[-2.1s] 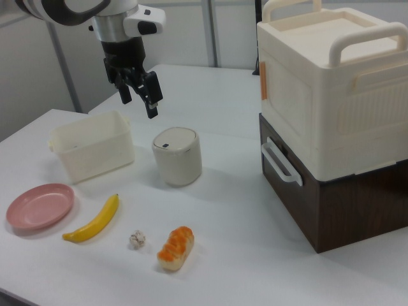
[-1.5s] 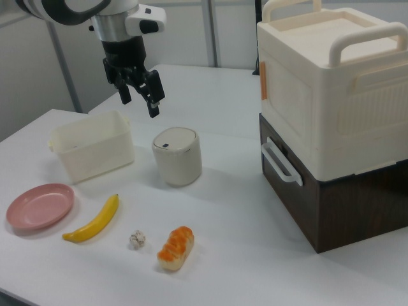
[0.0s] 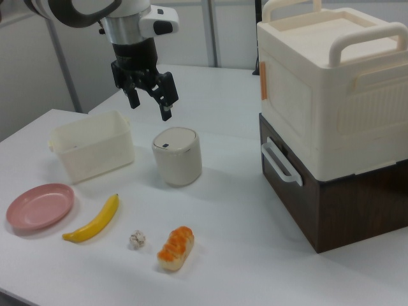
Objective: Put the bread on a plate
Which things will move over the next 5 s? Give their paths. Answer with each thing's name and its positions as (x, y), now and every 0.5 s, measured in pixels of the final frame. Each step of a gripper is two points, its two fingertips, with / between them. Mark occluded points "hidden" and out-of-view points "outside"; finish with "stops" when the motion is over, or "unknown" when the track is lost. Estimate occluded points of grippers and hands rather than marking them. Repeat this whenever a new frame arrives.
bread roll: (176, 248) (176, 248) (176, 248) (176, 248) (176, 248) (176, 248) (175, 249) (175, 249) (177, 247) (170, 237) (115, 214)
gripper: (167, 118)/(138, 108) (165, 118)/(136, 107) (168, 118)/(139, 107) (173, 137)/(143, 133) (181, 175)/(148, 170) (190, 215)/(158, 211) (198, 236)/(166, 233) (197, 249)/(165, 248) (189, 258)/(171, 258) (181, 240)/(175, 240) (107, 174)/(103, 175)

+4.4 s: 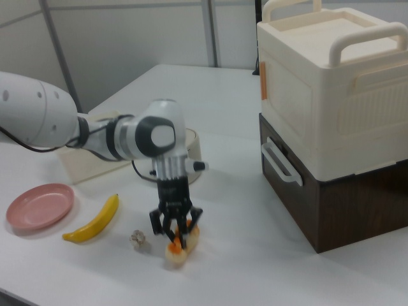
bread roll: (182, 242) (126, 219) (71, 196) (48, 201) (51, 228) (52, 228) (54, 227) (58, 228) (63, 223) (69, 214) (74, 205)
yellow banana: (96, 223) (96, 223) (96, 223) (96, 223) (96, 223) (96, 223) (97, 223) (97, 223) (99, 223) (102, 221) (104, 220)
gripper: (185, 252)/(179, 252) (123, 179)/(119, 179) (59, 180)/(55, 181) (48, 205)/(44, 207) (60, 196)/(33, 204) (61, 196)/(32, 205) (60, 214)/(32, 226) (60, 223)/(37, 233) (59, 228)/(54, 230) (61, 227)/(60, 227) (65, 209)/(64, 209)

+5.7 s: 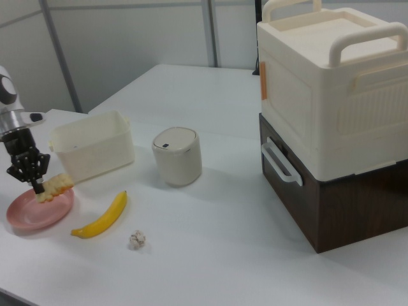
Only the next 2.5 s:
bread roll: (54, 188) (51, 198) (48, 207) stops
gripper: (42, 193)/(41, 193) (32, 200)/(24, 203) (53, 178)/(29, 186) (114, 120)/(94, 116) (161, 118)/(136, 106) (170, 115)/(145, 102)

